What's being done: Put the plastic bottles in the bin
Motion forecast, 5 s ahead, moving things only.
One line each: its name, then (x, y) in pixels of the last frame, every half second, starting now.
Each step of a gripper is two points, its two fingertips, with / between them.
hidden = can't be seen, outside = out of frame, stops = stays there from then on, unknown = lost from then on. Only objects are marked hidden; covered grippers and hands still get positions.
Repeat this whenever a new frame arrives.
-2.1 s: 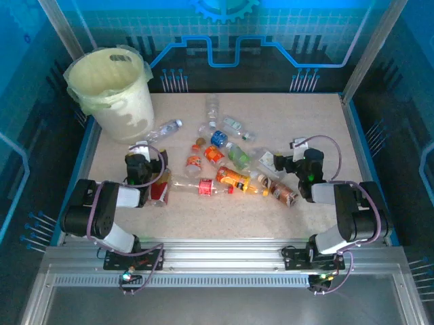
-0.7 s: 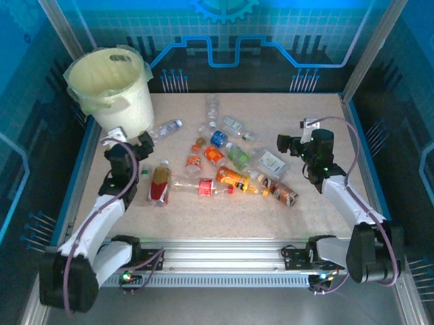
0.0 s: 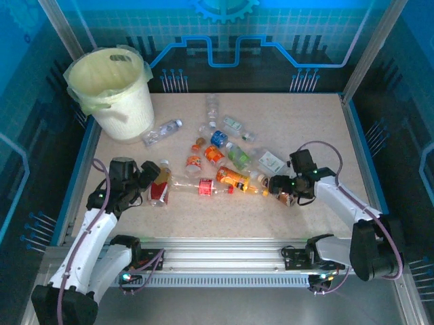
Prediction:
brown coffee bottle: (277, 189) (274, 187) (263, 175) (234, 155) (215, 149) (203, 141) (167, 113) (119, 62) (113, 58) hidden hidden
robot's left gripper: (138, 188)/(154, 170) (148, 187)/(164, 170) (177, 174)/(192, 162) (214, 160)/(225, 155) (221, 149)/(227, 147) (214, 148)/(221, 145) (154, 109)/(166, 103) (111, 60)/(124, 53) (106, 53)/(117, 47) (120, 61)/(131, 55) (123, 66)/(136, 59)
robot's right gripper: (274, 188)/(297, 191) (272, 204)/(291, 205) (273, 192)/(288, 192) (229, 174)/(241, 174) (216, 170)/(227, 170) (215, 171)/(230, 168) (228, 160)/(249, 155) (236, 158)/(258, 154) (243, 159)/(266, 156) (244, 163)/(267, 160) (242, 166)/(266, 163)

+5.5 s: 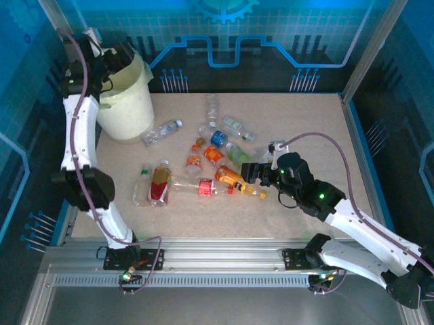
clear bottle with green neck band: (142, 186) (142, 186) (142, 186) (142, 186) (142, 186) (142, 185) (141, 183) (134, 171) (121, 131) (111, 71) (94, 41)
bottle with red and gold label: (160, 185) (160, 185) (160, 185) (160, 185) (161, 185) (174, 181) stops
clear cola bottle with red label: (201, 186) (201, 186) (201, 186) (201, 186) (202, 186) (212, 192) stops
robot's left gripper: (110, 62)/(128, 50) (121, 117)/(146, 106) (125, 182)/(149, 171) (128, 189)/(148, 178) (132, 191)/(152, 182) (134, 192)/(155, 184) (137, 196)/(153, 190) (132, 185)/(145, 178) (123, 142)/(135, 134) (115, 81)/(126, 73) (96, 53)/(107, 44)
robot's right gripper: (245, 165)/(268, 163) (249, 163)/(272, 163) (250, 164)/(273, 167) (249, 165)/(272, 167) (249, 165)/(272, 167) (249, 165)/(272, 167) (248, 166)/(271, 168) (226, 191)/(246, 180) (219, 190)/(239, 176) (224, 179)/(246, 167) (227, 176)/(250, 165)

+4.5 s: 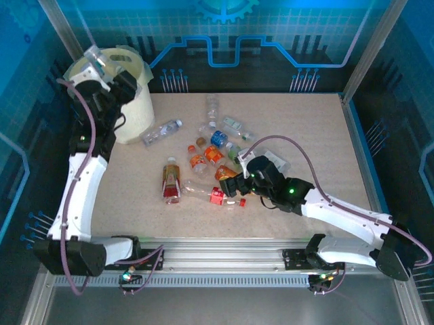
clear bottle with green neck band: (111, 71) (94, 41) hidden hidden hidden hidden hidden hidden hidden hidden hidden
robot's left gripper: (115, 82)/(126, 74) (96, 53)/(107, 44) (107, 61)/(120, 57) (111, 83)/(123, 79) (113, 85)/(128, 81) (111, 79)/(129, 70) (112, 65)/(130, 51) (137, 98)/(153, 85) (145, 155)/(165, 142) (156, 184)/(177, 173) (159, 179)/(180, 171)
robot's right gripper: (224, 179)/(245, 167) (227, 176)/(250, 165) (232, 175)/(256, 166) (232, 176)/(256, 167) (232, 177)/(255, 167) (232, 179)/(255, 169) (230, 191)/(251, 179) (222, 203)/(239, 186) (220, 193)/(240, 178) (224, 187)/(245, 174) (226, 188)/(248, 176)

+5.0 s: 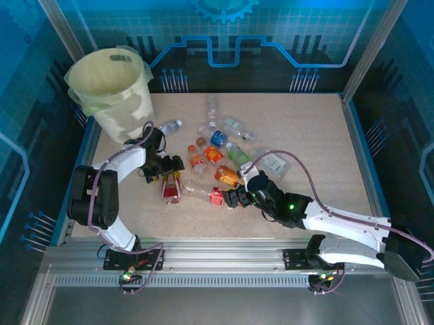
bottle with red and gold label: (172, 181) (169, 182) (167, 183) (164, 177) (162, 162) (151, 126) (137, 89) hidden hidden hidden hidden
robot's left gripper: (159, 179)/(180, 171) (156, 178)/(174, 171) (159, 179)/(173, 173) (155, 174)/(168, 168) (153, 156)/(164, 150) (149, 122)/(160, 116) (111, 71)/(124, 63) (68, 49)/(84, 41) (61, 56)/(77, 49) (62, 61)/(77, 55) (66, 64)/(87, 55)
robot's right gripper: (226, 188)/(249, 176) (228, 189)/(250, 176) (222, 190)/(243, 176) (215, 186)/(236, 171) (217, 178)/(239, 163) (215, 173)/(237, 159) (206, 161)/(230, 147) (210, 159)/(233, 146) (212, 155)/(237, 144) (217, 156)/(242, 147) (220, 156)/(245, 149)

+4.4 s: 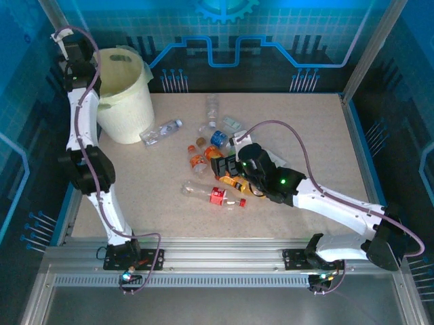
orange juice bottle with yellow cap: (238, 182) (238, 182) (238, 182) (238, 182) (238, 182) (238, 182) (239, 177) (236, 167) (227, 155) (213, 149) (204, 149)
robot's left gripper: (61, 59)/(76, 53) (63, 65)/(83, 57) (78, 61)/(103, 47) (108, 77)/(126, 61) (136, 106)/(147, 91) (140, 122)/(152, 108) (146, 136)/(158, 122) (151, 135)/(162, 123) (180, 144)/(194, 132) (201, 151)/(215, 139) (201, 143)/(210, 135)
robot's right gripper: (216, 157)/(241, 147) (218, 156)/(243, 148) (243, 166)/(268, 163) (259, 187)/(282, 182) (255, 197)/(275, 190) (250, 198)/(265, 192) (252, 198)/(262, 194) (251, 192)/(256, 189) (240, 181)/(246, 178) (219, 175)/(225, 172) (216, 175)/(223, 171)

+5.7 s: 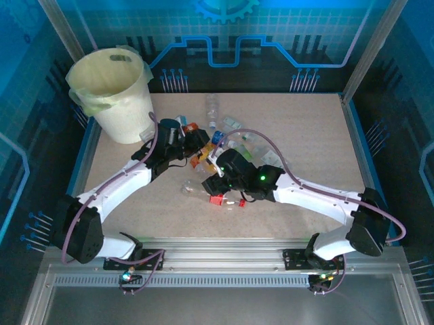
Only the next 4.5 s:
orange juice bottle with yellow cap: (203, 150) (191, 132) (158, 102) (128, 60) (114, 49) (113, 64) (118, 78) (122, 84) (122, 84) hidden
robot's left gripper: (201, 143)/(208, 137) (185, 122)/(193, 118) (144, 87)/(155, 83) (109, 43)/(124, 38) (93, 29)/(107, 25) (98, 56)/(111, 53) (101, 63)/(116, 58) (97, 56)/(118, 49) (105, 48)/(131, 39) (127, 73)/(147, 62)
robot's right gripper: (207, 182)/(222, 169) (213, 174)/(235, 156) (230, 162)/(255, 153) (235, 158)/(261, 151) (237, 160)/(263, 154) (238, 163)/(264, 156) (239, 164)/(265, 159) (239, 165)/(265, 159) (261, 160)/(287, 157) (272, 163)/(295, 160)

